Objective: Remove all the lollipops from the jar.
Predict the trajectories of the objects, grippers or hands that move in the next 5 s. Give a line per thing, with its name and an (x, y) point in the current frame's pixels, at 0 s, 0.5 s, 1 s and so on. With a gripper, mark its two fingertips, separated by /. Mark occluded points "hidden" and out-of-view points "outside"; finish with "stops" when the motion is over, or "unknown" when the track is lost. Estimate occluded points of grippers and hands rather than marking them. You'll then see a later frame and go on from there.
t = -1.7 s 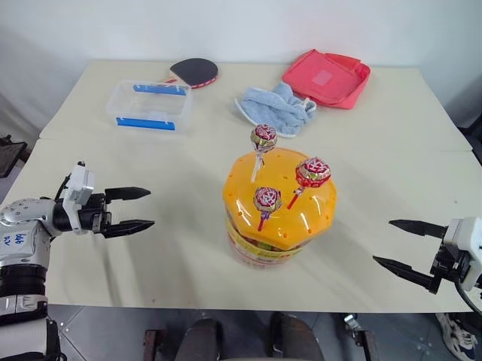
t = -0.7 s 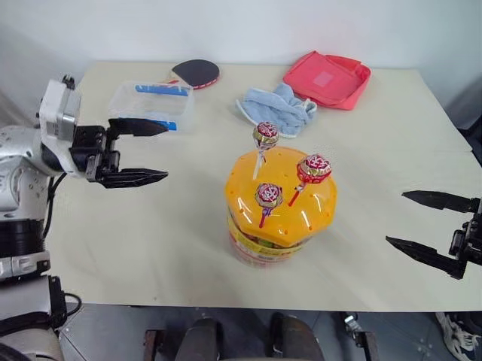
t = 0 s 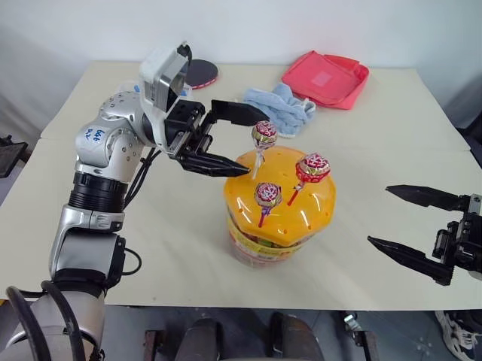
lollipop with white stick: (262, 145) (262, 95) (261, 44) (194, 97) (124, 197) (107, 215) (107, 215) (107, 215) hidden hidden hidden
purple-wrapped lollipop: (268, 202) (268, 202) (268, 202) (268, 202) (268, 202) (268, 202) (268, 202) (268, 202) (269, 201) (272, 199) (256, 156)
left gripper: (270, 119)/(250, 171) (270, 94)/(258, 126) (270, 69)/(266, 80) (195, 111)/(194, 115) (128, 198)/(128, 202) (125, 186)/(133, 198) (168, 150)/(175, 181) (242, 158)/(219, 207) (279, 179)/(245, 232) (285, 202)/(259, 242) (268, 176)/(260, 188)
right gripper: (386, 189)/(368, 238) (389, 181)/(369, 228) (393, 173)/(371, 219) (382, 172)/(365, 219) (366, 171)/(352, 216) (365, 165)/(351, 209) (378, 166)/(364, 212) (391, 172)/(376, 225) (379, 184)/(364, 240) (385, 181)/(366, 234) (389, 176)/(369, 228)

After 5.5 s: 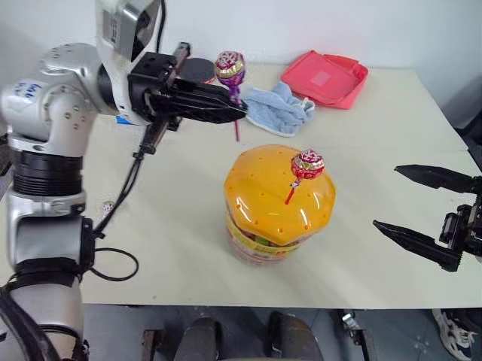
purple-wrapped lollipop: (232, 80) (169, 142) (145, 185) (156, 180) (175, 173) stops
red-wrapped lollipop: (306, 170) (310, 173) (310, 173) (310, 173) (310, 173) (310, 173) (307, 171) (305, 162) (341, 170) (377, 179) (406, 196)
left gripper: (248, 108)/(246, 115) (175, 154)/(175, 158) (149, 193)/(148, 196) (142, 180)/(151, 187) (159, 143)/(172, 168) (192, 123)/(181, 168) (186, 132)/(168, 186) (178, 139)/(158, 199) (178, 140)/(160, 198) (178, 141)/(161, 197) (179, 145)/(164, 199)
right gripper: (394, 169)/(373, 222) (385, 173)/(369, 226) (379, 170)/(364, 220) (378, 165)/(363, 216) (367, 160)/(354, 216) (323, 154)/(315, 214) (294, 162)/(289, 200) (283, 175)/(282, 182) (325, 183)/(324, 188) (367, 190)/(365, 194) (403, 207)/(401, 209)

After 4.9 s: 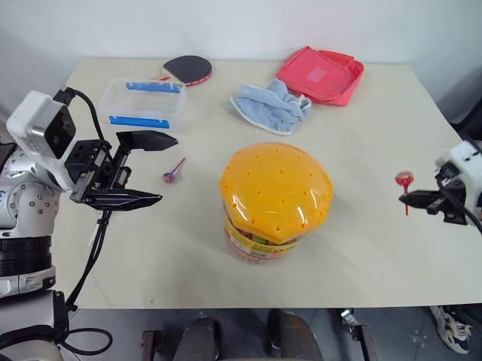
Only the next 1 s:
red-wrapped lollipop: (405, 186) (390, 205) (363, 214)
left gripper: (178, 142)/(163, 197) (177, 148)/(170, 194) (175, 153)/(177, 191)
right gripper: (401, 196)/(398, 199) (410, 198)/(396, 208) (398, 171)/(376, 196)

